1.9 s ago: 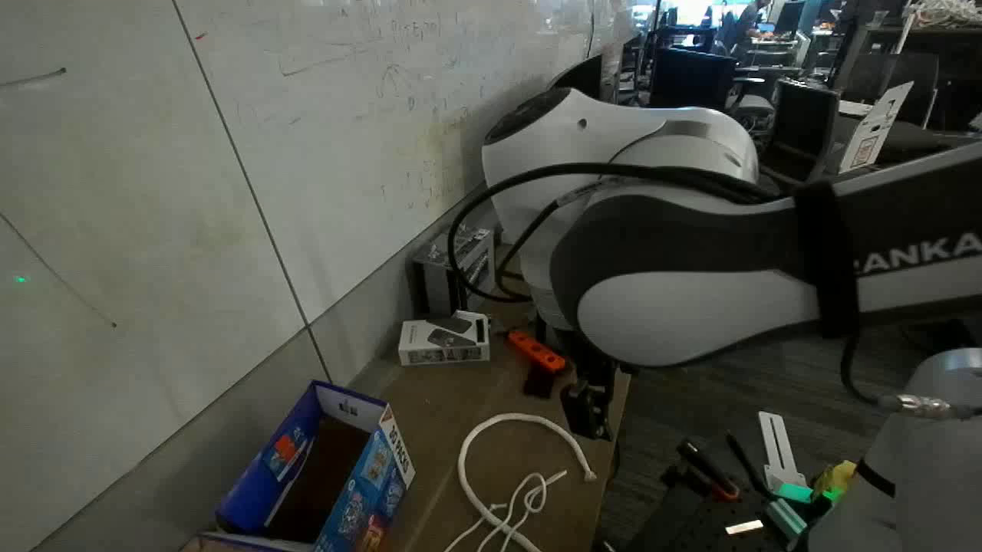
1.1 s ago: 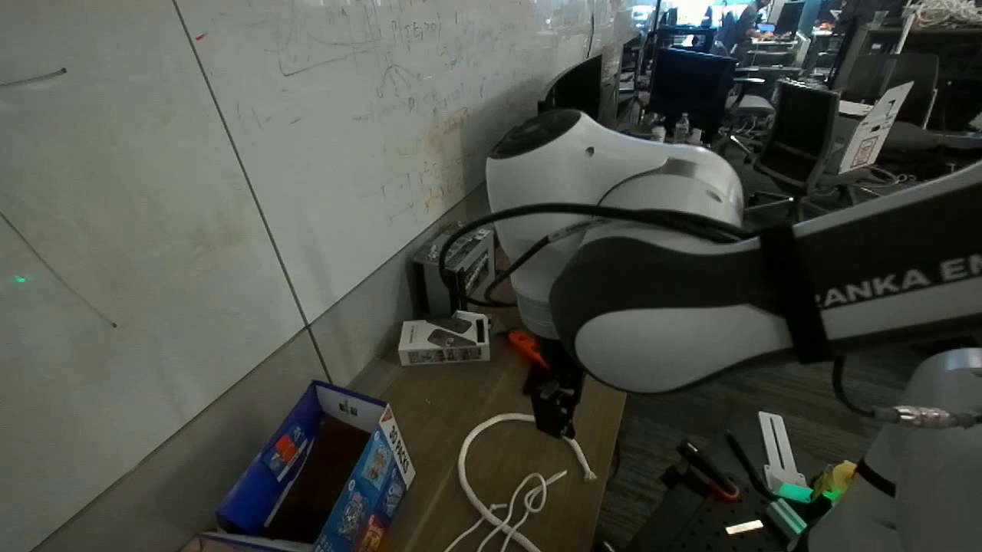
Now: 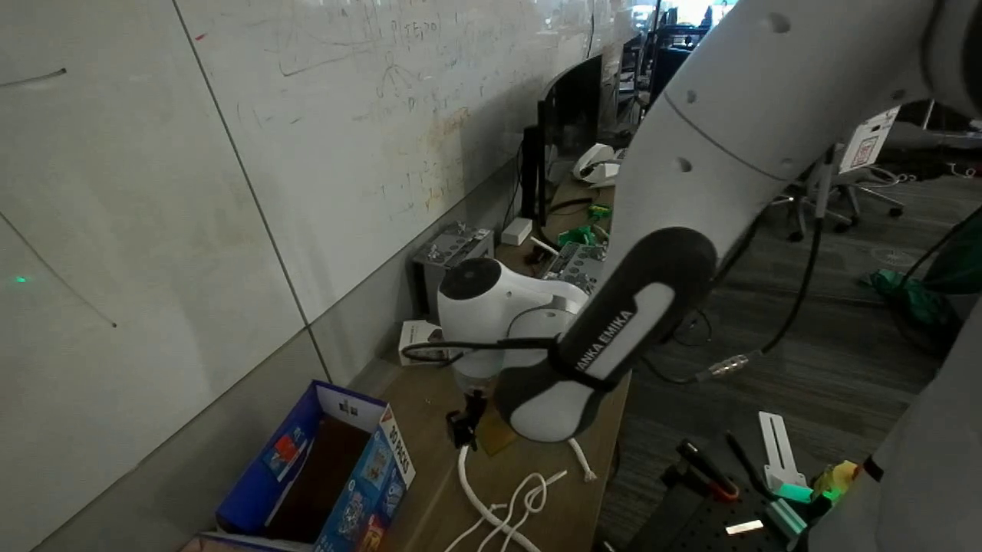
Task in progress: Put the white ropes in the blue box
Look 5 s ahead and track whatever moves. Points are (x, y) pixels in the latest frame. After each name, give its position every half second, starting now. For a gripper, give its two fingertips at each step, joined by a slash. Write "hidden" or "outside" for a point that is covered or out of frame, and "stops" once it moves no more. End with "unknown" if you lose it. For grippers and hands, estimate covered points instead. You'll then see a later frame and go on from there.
thick white rope: (517, 478) (517, 478) (517, 478) (517, 478) (517, 478) (517, 478) (517, 478) (517, 478) (518, 478) (516, 476) (480, 473)
gripper: (520, 415)/(478, 443) (482, 440)/(435, 448) (463, 468)/(419, 459) (476, 462)/(434, 454) (481, 448)/(440, 443) (489, 448)/(448, 444) (492, 451)/(452, 447) (490, 453)/(457, 449) (475, 451)/(465, 450) (471, 447)/(466, 447) (443, 431)/(437, 431)

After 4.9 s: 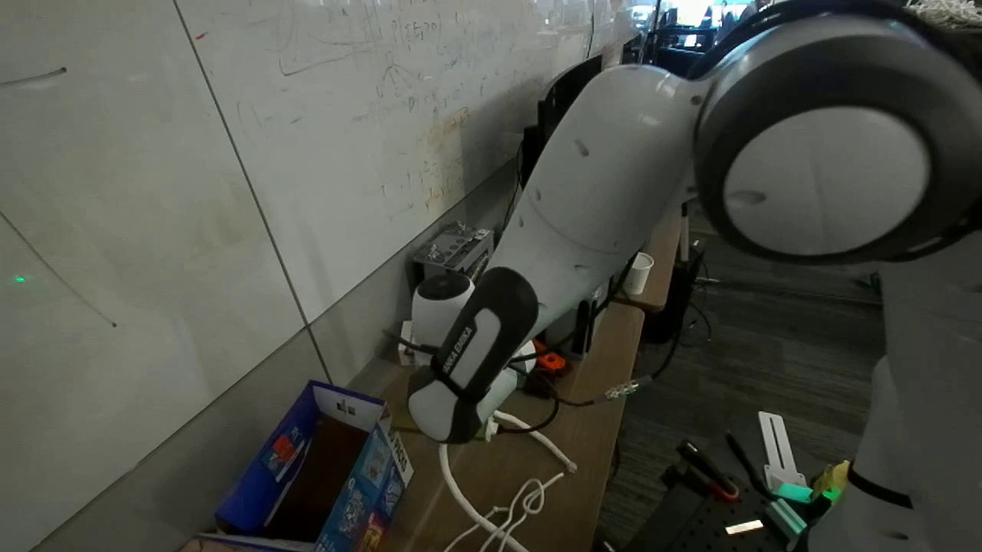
thick white rope: (499, 474) (431, 471) (384, 452) hidden (284, 394) (280, 410) (279, 433) (296, 462) (311, 488) stops
gripper: (452, 436)/(446, 436) (413, 411)/(407, 410) (362, 381)/(353, 378) (255, 332)/(242, 328) (255, 292)/(245, 289) (243, 310)/(234, 307) (241, 342)/(232, 340) (283, 367)/(240, 366) (366, 402)/(293, 390) (479, 421)/(417, 402) (515, 457)/(466, 435)

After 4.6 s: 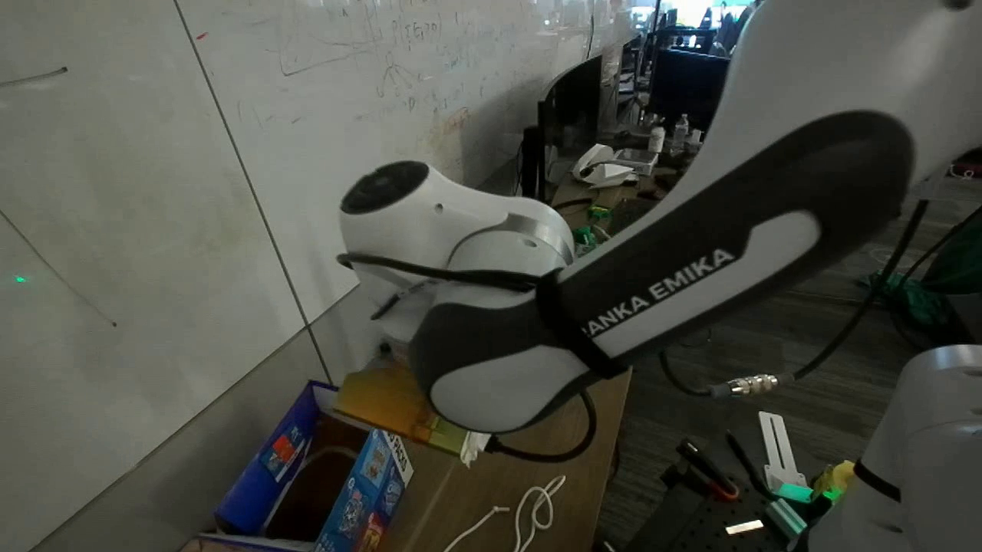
thin knotted white rope: (513, 521) (513, 521) (513, 521) (513, 521) (513, 521) (513, 521) (513, 521) (510, 522) (494, 525) (466, 519) (427, 505)
gripper: (495, 426)/(437, 407) (518, 465)/(470, 441) (539, 504)/(495, 477) (553, 545)/(509, 518) (549, 547)/(507, 520) (553, 541)/(511, 515) (554, 540)/(513, 518) (537, 531)/(521, 522) (526, 511)/(519, 508) (490, 465)/(482, 463) (432, 445)/(423, 443)

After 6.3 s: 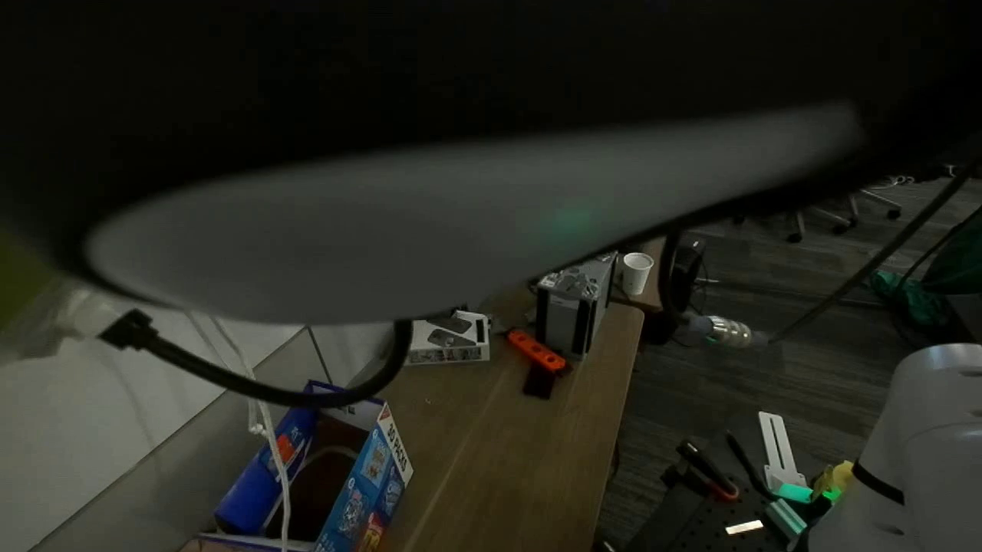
thin knotted white rope: (258, 422) (267, 412) (276, 402) (265, 431) (256, 470) (266, 481) (291, 485) (318, 489) stops
gripper: (210, 191)/(195, 180) (236, 137)/(221, 125) (254, 192)/(242, 183) (227, 279)/(216, 273) (225, 378)/(214, 373) (258, 416)/(247, 414) (287, 422)/(260, 420) (373, 416)/(309, 430) (486, 368)/(417, 403) (581, 319)/(516, 356) (683, 252)/(613, 262)

